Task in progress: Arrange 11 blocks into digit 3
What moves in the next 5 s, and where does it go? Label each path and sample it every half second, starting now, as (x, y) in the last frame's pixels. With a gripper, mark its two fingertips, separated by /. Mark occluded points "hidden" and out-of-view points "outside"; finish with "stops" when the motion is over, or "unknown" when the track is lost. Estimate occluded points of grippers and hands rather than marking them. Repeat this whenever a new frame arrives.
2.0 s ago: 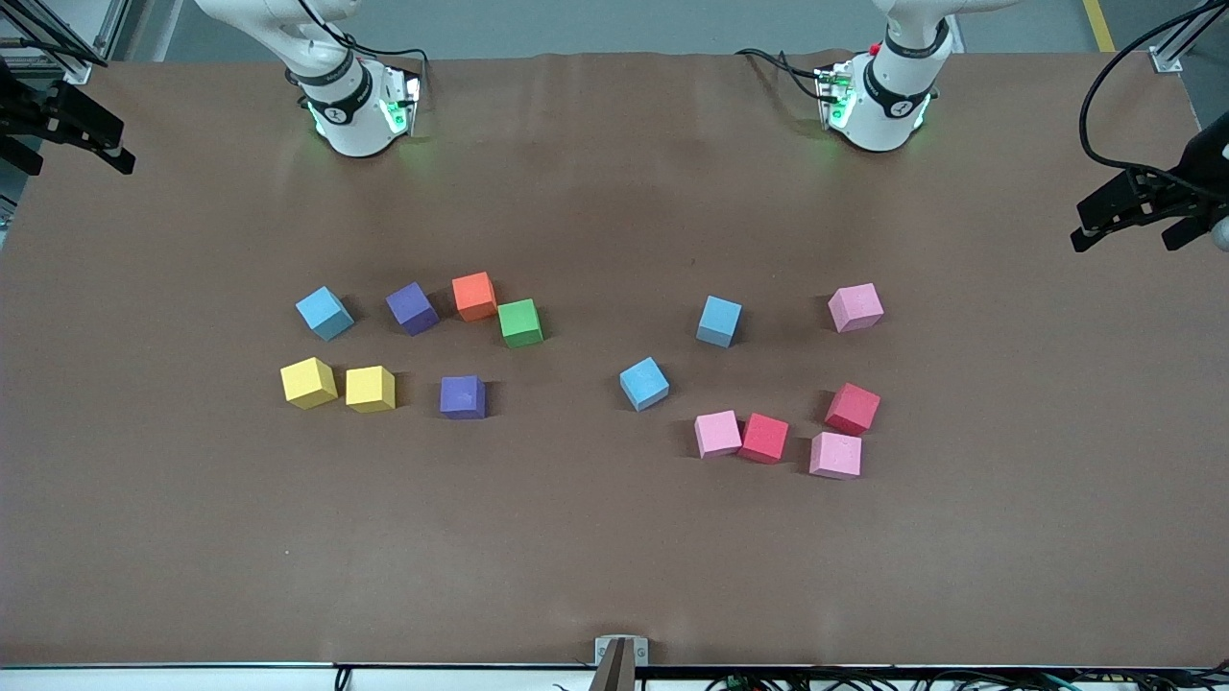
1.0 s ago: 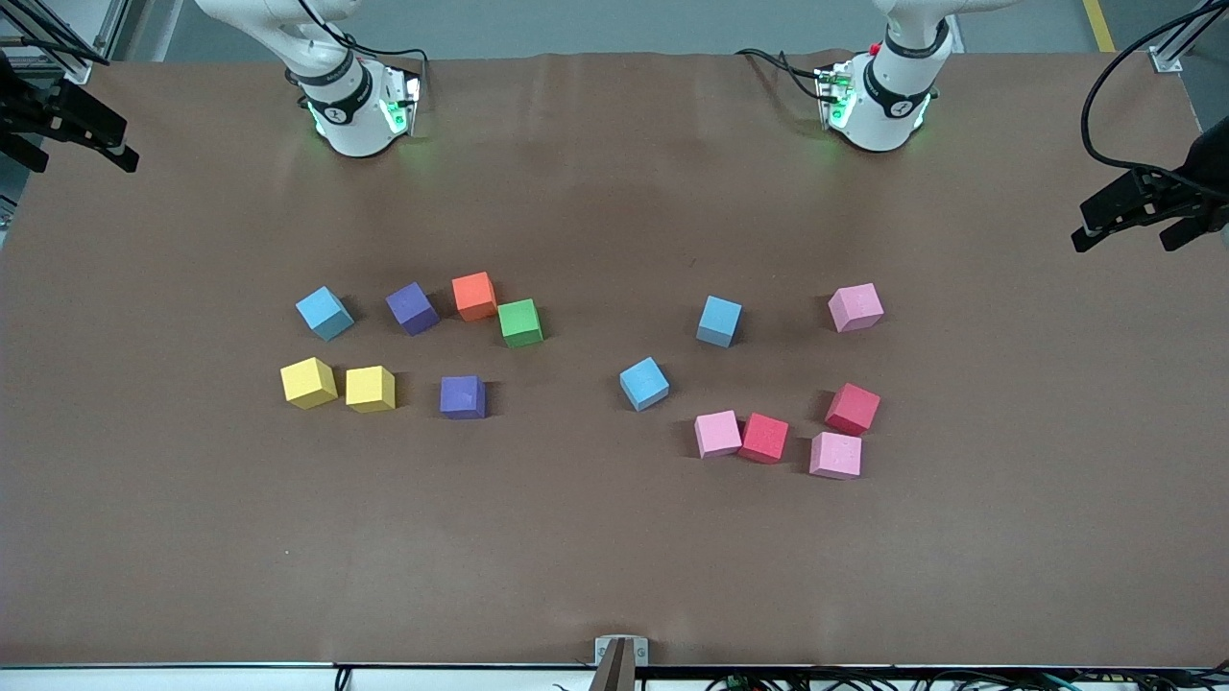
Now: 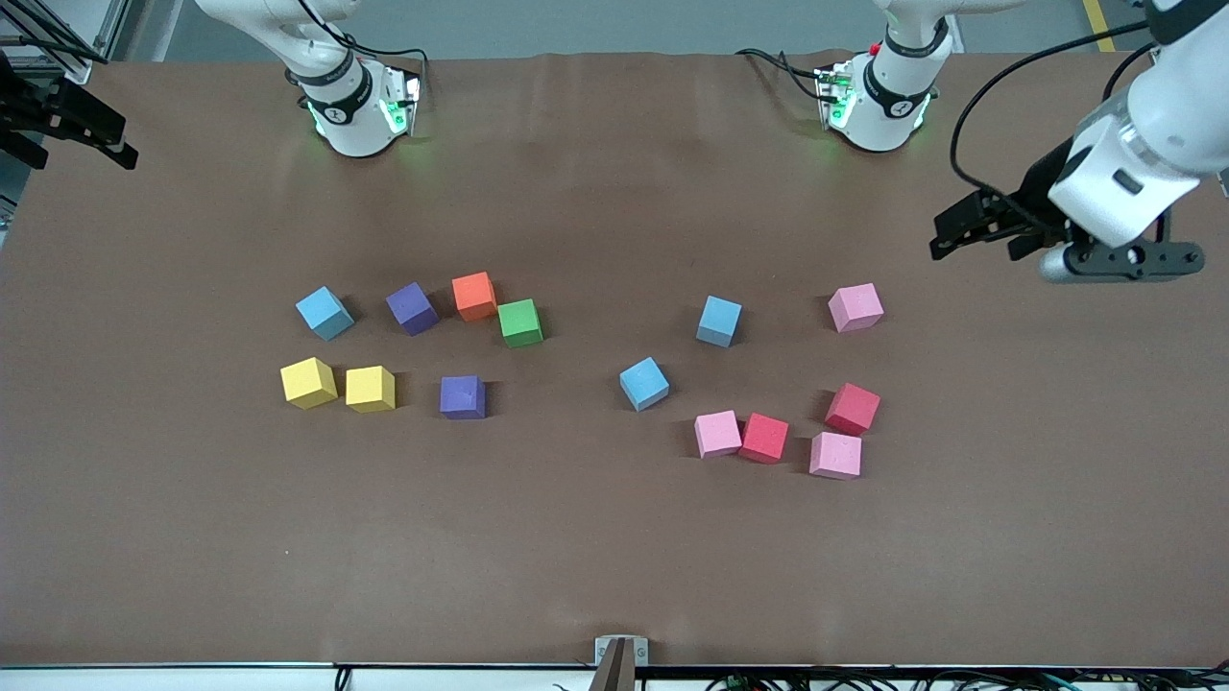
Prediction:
light blue cube: (643, 382) (643, 382) (643, 382) (643, 382) (643, 382) (643, 382) hidden (601, 296) (599, 294) (602, 285) (603, 280)
robot's left gripper: (931, 257)/(1003, 256) (784, 309)/(848, 292) (674, 351)/(725, 326) (627, 383)/(666, 351) (620, 388)/(658, 356) (628, 394)/(664, 366) (629, 377)/(656, 362) (588, 293)/(618, 287) (583, 289)/(613, 287) (587, 278)/(616, 277) (583, 280)/(624, 279)
robot's right gripper: (50, 162)/(134, 162) (48, 160)/(132, 161) (47, 160)/(130, 160) (44, 159)/(128, 159) (24, 180)/(107, 184) (33, 250)/(114, 257) (40, 282)/(120, 287) (88, 294)/(156, 306) (134, 281)/(187, 304) (205, 255)/(240, 294) (250, 272)/(274, 311)

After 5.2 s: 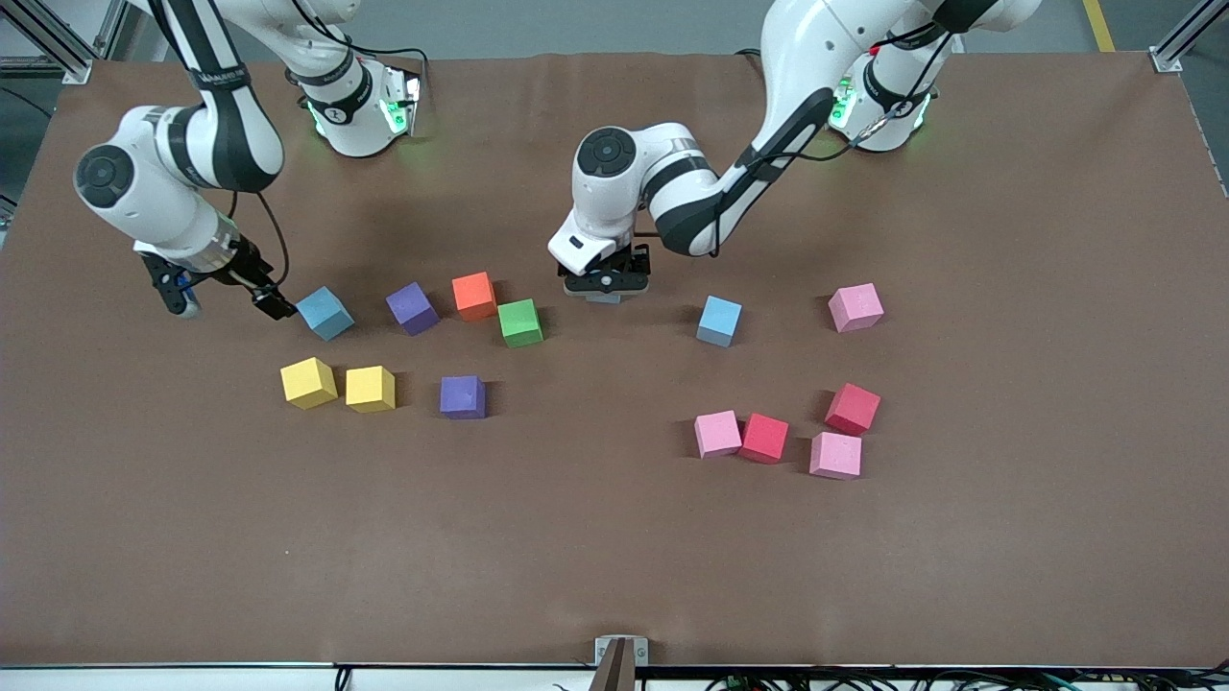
light blue cube: (718, 321) (718, 321) (718, 321) (718, 321) (717, 321) (716, 322) (706, 319) (692, 313) (667, 294) (654, 285) (659, 288)
light blue cube: (325, 313) (325, 313) (325, 313) (325, 313) (325, 313) (325, 313) (324, 312) (323, 311) (314, 294) (402, 274) (479, 261)
robot's left gripper: (578, 282)/(628, 281) (632, 307)/(685, 311) (684, 313)/(735, 325) (696, 301)/(744, 317) (700, 301)/(747, 318) (703, 312)/(749, 328) (704, 324)/(734, 330) (678, 312)/(707, 311) (655, 296)/(679, 282) (649, 293)/(660, 269) (659, 299)/(661, 273)
robot's right gripper: (268, 274)/(290, 312) (304, 289)/(324, 326) (311, 293)/(331, 330) (313, 293)/(333, 329) (313, 293)/(333, 329) (313, 293)/(333, 329) (315, 297)/(332, 329) (315, 300)/(328, 324) (298, 279)/(312, 308) (396, 260)/(405, 291) (477, 248)/(482, 278)

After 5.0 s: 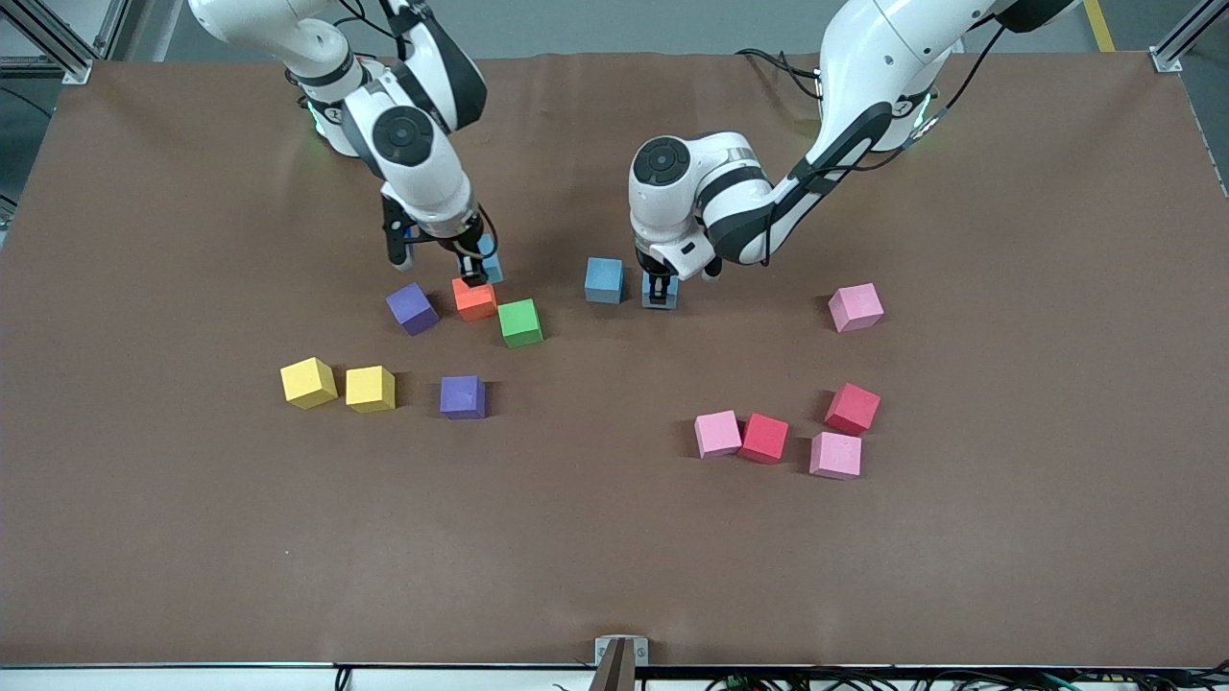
light blue cube: (480, 261) (528, 275) (545, 280) (550, 280) (554, 280) (559, 280) stops
robot's left gripper: (659, 299)/(661, 273) (650, 300)/(650, 274) (642, 298)/(644, 273) (640, 297)/(642, 272) (637, 295)/(639, 270) (638, 301)/(640, 264) (632, 303)/(637, 259) (631, 306)/(641, 263) (683, 340)/(700, 294) (710, 374)/(735, 330) (718, 398)/(750, 359)
robot's right gripper: (478, 248)/(483, 278) (527, 261)/(529, 291) (543, 265)/(545, 295) (549, 264)/(548, 294) (553, 267)/(552, 296) (560, 266)/(559, 295) stops

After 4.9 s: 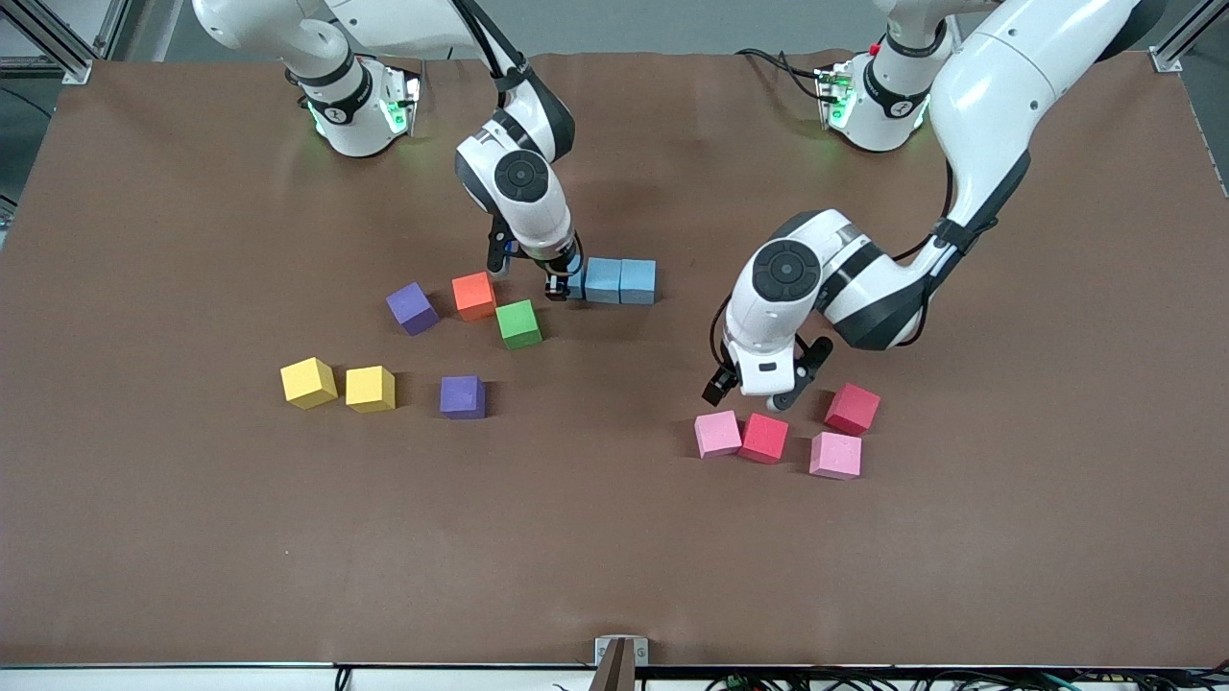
pink cube: (718, 434) (718, 434) (718, 434) (718, 434) (718, 434) (718, 435) (719, 436) (723, 439) (726, 436) (726, 417) (723, 391)
robot's left gripper: (718, 396)/(749, 355) (708, 411)/(749, 380) (700, 420)/(749, 402) (699, 425)/(748, 407) (694, 432)/(743, 414) (696, 441)/(745, 424) (693, 443)/(740, 427) (707, 447)/(739, 436) (724, 453)/(746, 433) (729, 431)/(734, 402) (728, 405)/(728, 375)

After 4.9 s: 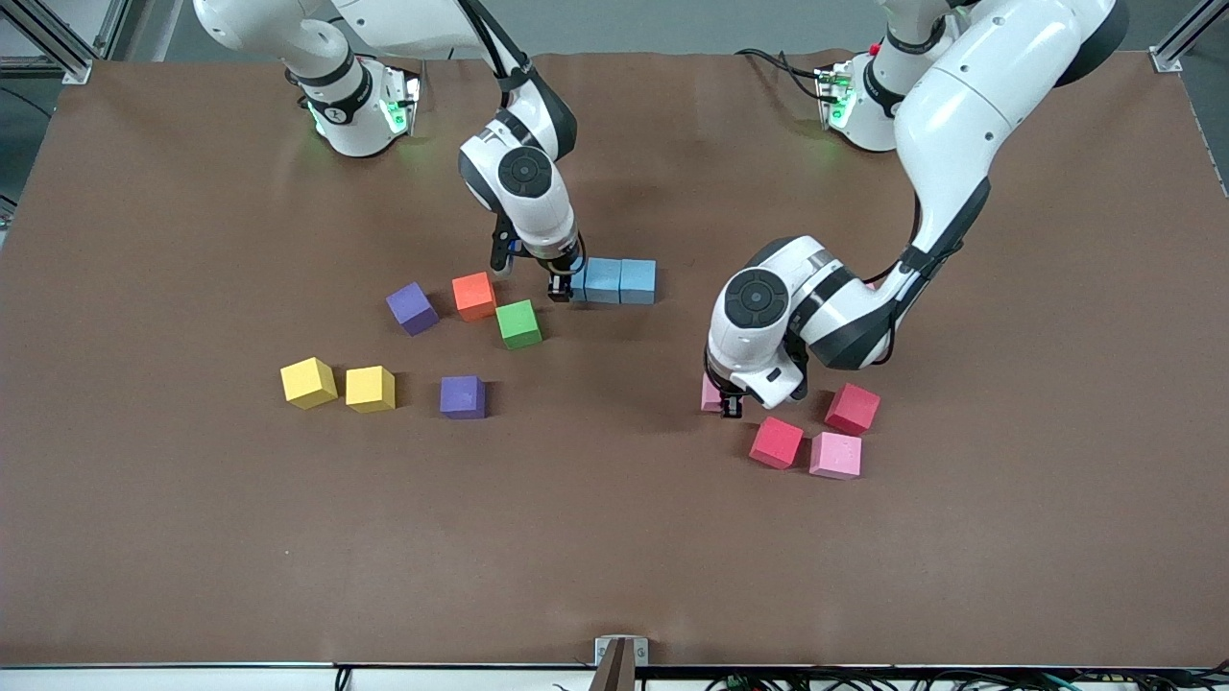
robot's right gripper: (570, 266)/(568, 294) (570, 266)/(567, 295) (570, 266)/(567, 294) (570, 266)/(567, 294) (570, 266)/(567, 294) (570, 266)/(567, 294) (569, 262)/(566, 299) (569, 259)/(565, 302) (567, 253)/(564, 297) (546, 249)/(544, 296) (492, 283)/(504, 329)

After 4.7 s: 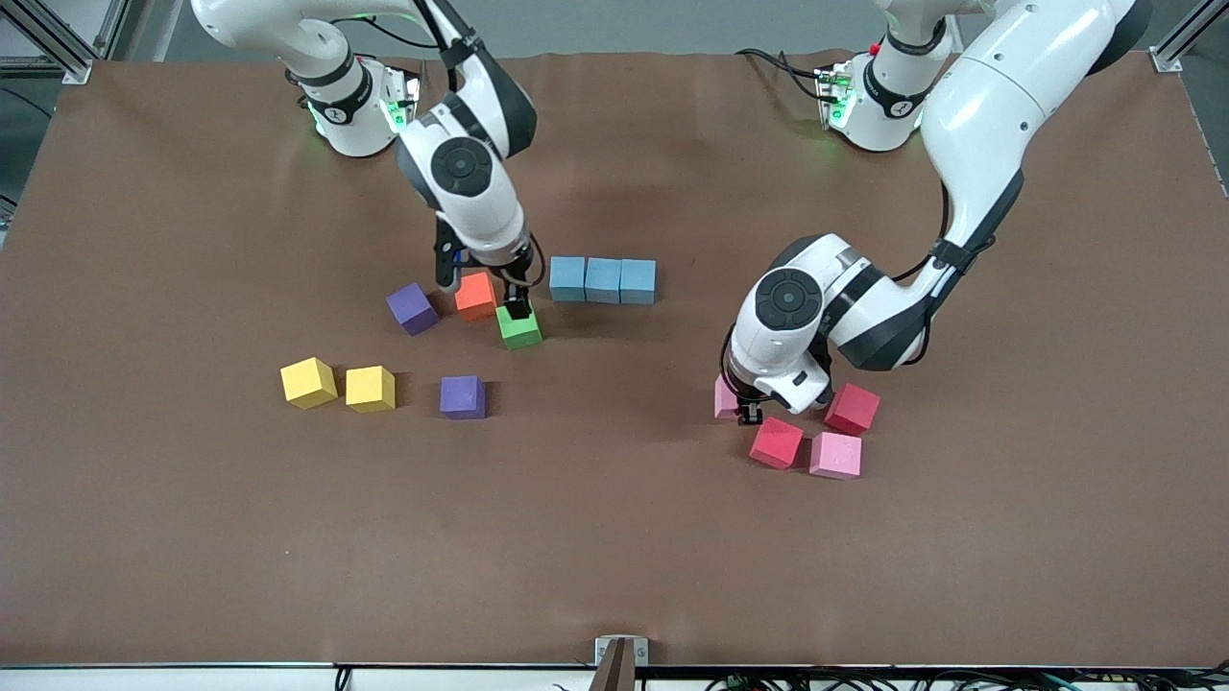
green cube: (519, 324) (519, 324) (519, 324) (520, 324) (522, 324) (525, 322) (527, 321) (538, 323) (553, 321) (561, 316) (563, 315)
robot's right gripper: (521, 264)/(524, 311) (490, 294)/(504, 339) (499, 301)/(510, 345) (504, 306)/(514, 347) (512, 312)/(519, 338) (513, 313)/(531, 331) (514, 320)/(539, 327) (525, 319)/(552, 324) (541, 320)/(569, 324) stops

